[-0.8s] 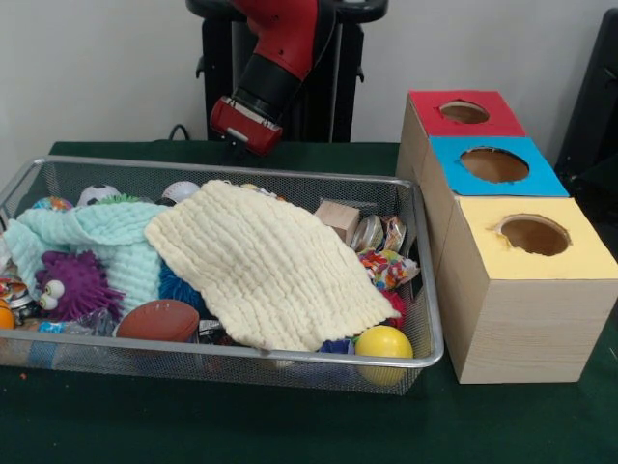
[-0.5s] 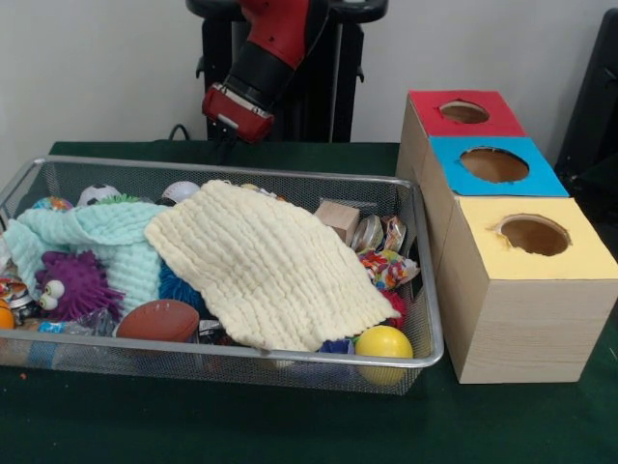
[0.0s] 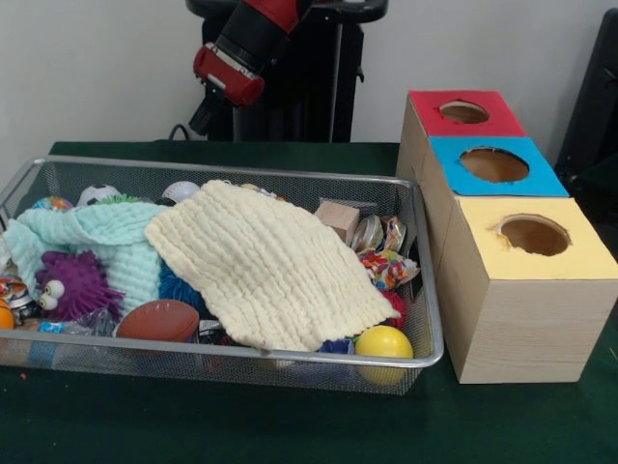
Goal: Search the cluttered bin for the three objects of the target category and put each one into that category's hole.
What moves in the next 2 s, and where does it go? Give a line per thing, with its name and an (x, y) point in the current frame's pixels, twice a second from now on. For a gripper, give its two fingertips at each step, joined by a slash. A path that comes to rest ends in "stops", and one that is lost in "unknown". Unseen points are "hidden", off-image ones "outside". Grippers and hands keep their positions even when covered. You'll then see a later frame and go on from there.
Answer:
gripper: (192, 130)/(192, 130) (193, 118)/(193, 118) (212, 116)/(212, 116) (256, 122)/(256, 122) (262, 128)/(262, 128)

